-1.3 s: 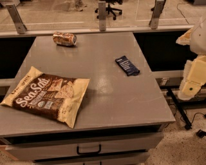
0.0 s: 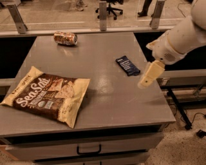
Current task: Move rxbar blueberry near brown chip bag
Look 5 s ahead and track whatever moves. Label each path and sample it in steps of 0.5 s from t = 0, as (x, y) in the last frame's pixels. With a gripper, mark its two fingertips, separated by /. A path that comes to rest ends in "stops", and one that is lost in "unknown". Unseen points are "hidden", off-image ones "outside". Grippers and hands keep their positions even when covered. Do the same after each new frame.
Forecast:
dark blue RXBAR snack bar: (127, 66) (127, 66) (127, 66) (127, 68) (127, 70) (127, 66) (129, 55) (130, 45) (125, 56) (119, 72) (111, 80)
robot gripper with yellow fingers: (140, 86)/(147, 46) (127, 83)/(137, 51) (119, 83)/(130, 59) (120, 78)/(127, 62) (121, 73)/(125, 64) (122, 69)/(125, 60) (124, 59)/(127, 48) (125, 50)/(128, 38) (121, 61)/(122, 49) (115, 77)/(115, 65) (108, 85)/(107, 73)

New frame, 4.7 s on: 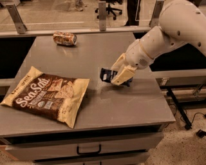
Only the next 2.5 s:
dark blue RXBAR snack bar: (116, 77) (109, 81) (102, 85) (100, 91) stops
robot gripper with yellow fingers: (113, 83)/(112, 70) (106, 87)/(105, 74) (98, 91)/(97, 77) (99, 93)/(95, 72) (108, 95)/(101, 55) (124, 69)/(121, 26)

